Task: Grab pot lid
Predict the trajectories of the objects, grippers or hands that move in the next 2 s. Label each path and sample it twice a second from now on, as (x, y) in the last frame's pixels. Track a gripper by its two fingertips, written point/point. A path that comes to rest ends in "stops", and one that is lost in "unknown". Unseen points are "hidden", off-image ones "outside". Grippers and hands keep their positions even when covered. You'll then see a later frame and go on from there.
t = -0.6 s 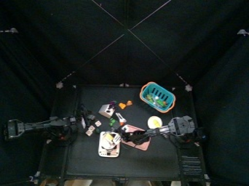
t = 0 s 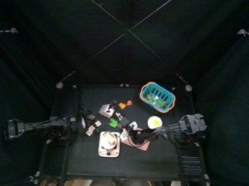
right gripper: (121, 139)/(130, 127) (131, 141)/(140, 130) (135, 142)/(142, 132) (136, 143)/(143, 133) (136, 142)/(141, 135)

